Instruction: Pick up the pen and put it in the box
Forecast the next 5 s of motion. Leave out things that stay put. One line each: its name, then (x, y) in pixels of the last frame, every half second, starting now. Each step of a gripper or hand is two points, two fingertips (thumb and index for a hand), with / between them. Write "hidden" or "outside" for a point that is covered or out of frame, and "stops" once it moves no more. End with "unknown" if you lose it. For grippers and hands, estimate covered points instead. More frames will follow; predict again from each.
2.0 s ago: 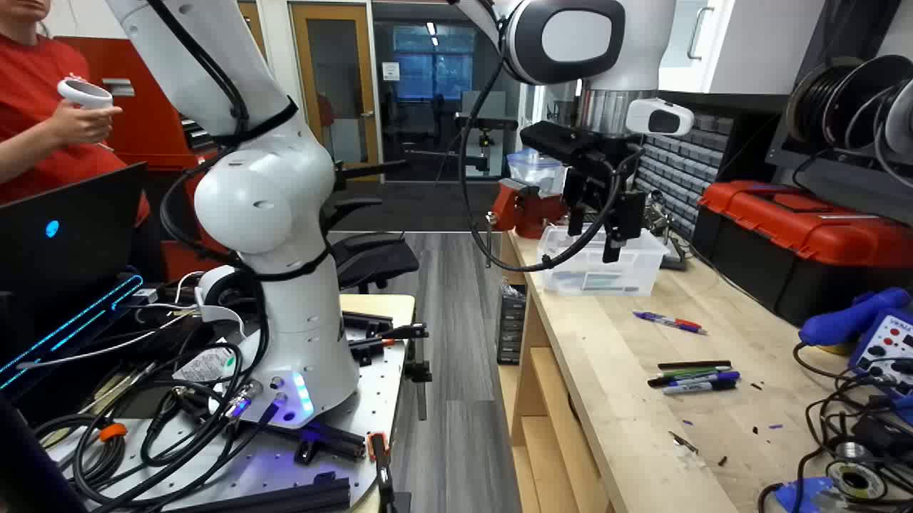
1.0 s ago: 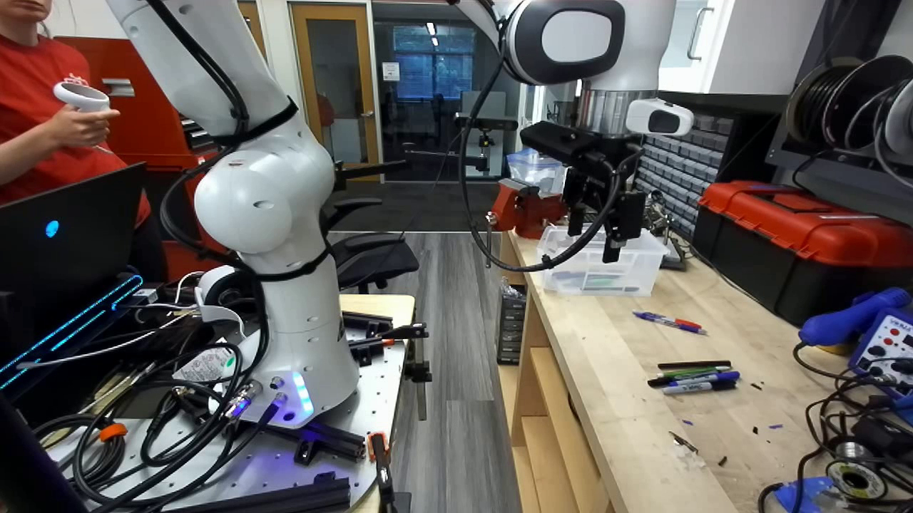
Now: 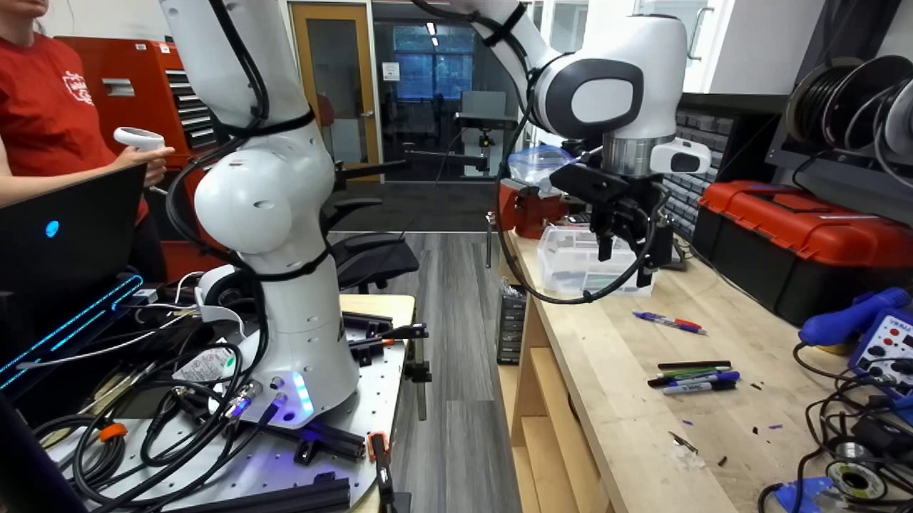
human hand: (148, 147)/(174, 150) (143, 147)/(167, 151) (91, 93)/(115, 98) (106, 111)/(130, 116) (121, 126)/(145, 132) (128, 130)/(153, 136) (135, 144)/(158, 151) (140, 150)/(164, 157) (138, 161)/(161, 170) (128, 156)/(151, 163) (124, 160)/(147, 168)
gripper: (642, 284)/(606, 261) (671, 304)/(632, 280) (677, 311)/(638, 287) (679, 317)/(640, 292) (694, 333)/(654, 308) (702, 348)/(660, 322) (692, 353)/(653, 327) (672, 361)/(639, 334) (665, 365)/(637, 337) (658, 367)/(635, 337) (680, 371)/(656, 340)

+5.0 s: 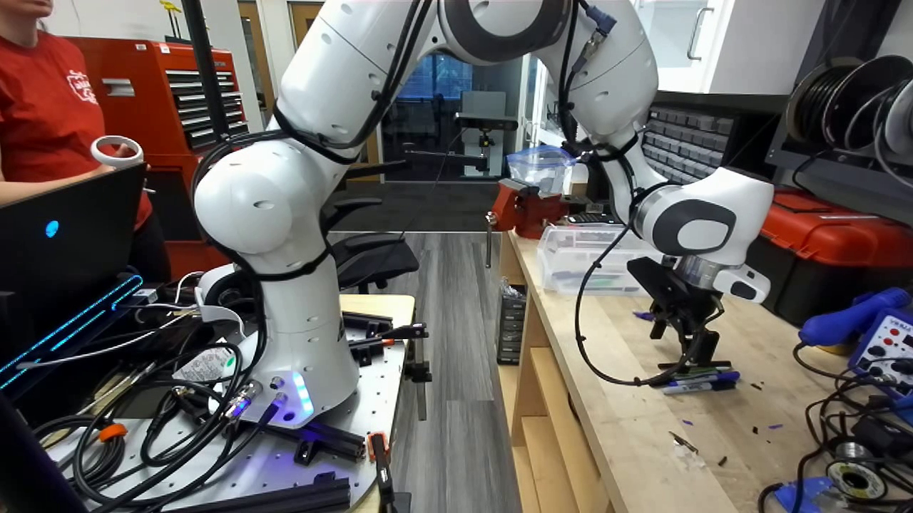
black pen: (695, 365) (695, 365) (692, 362) (688, 358) (691, 359) (694, 359) (695, 359) (694, 359) (693, 358) (700, 334) (699, 289)
human hand: (124, 160)/(147, 168) (131, 155)/(156, 164) (134, 157)/(158, 165) (131, 158)/(155, 166) (128, 138)/(154, 144) (132, 149)/(157, 156) (133, 154)/(158, 163) (127, 148)/(149, 155) (123, 143)/(146, 150) (114, 97)/(137, 103) (118, 70)/(142, 77)
gripper: (680, 371)/(656, 340) (678, 370)/(654, 339) (674, 366)/(650, 336) (669, 365)/(651, 343) (675, 364)/(654, 339) (693, 355)/(664, 325) (680, 366)/(652, 335) (678, 367)/(657, 343) (678, 362)/(670, 352) (683, 346)/(680, 342) (692, 296)/(688, 293)

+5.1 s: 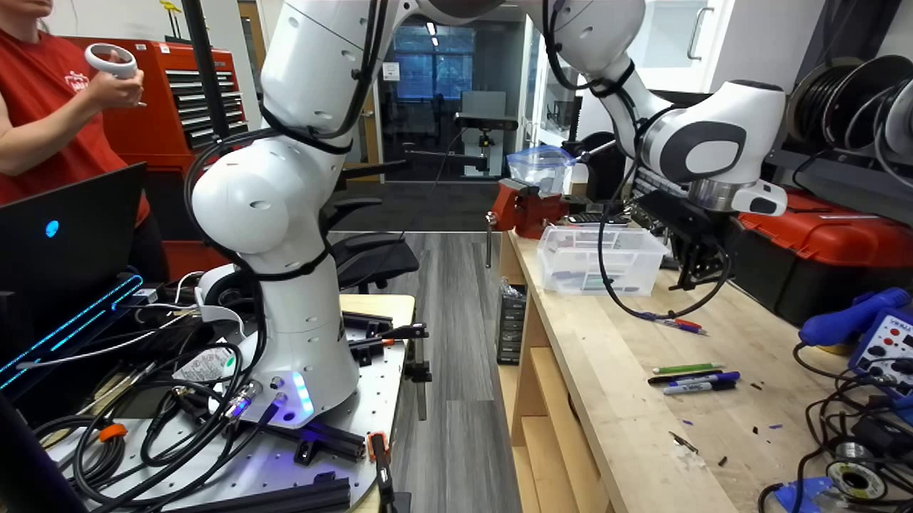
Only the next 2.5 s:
black pen: (699, 282) (657, 235) (613, 218) (591, 217) (587, 232) (591, 251)
human hand: (118, 67)/(143, 74) (133, 58)/(155, 65) (165, 77)/(187, 86) (192, 97)/(211, 107) (202, 106)/(219, 117) (198, 100)/(217, 110)
gripper: (688, 288)/(685, 286) (648, 241)/(645, 238) (613, 218)/(610, 216) (587, 220)/(585, 218) (580, 234)/(577, 232) (592, 238)/(582, 229)

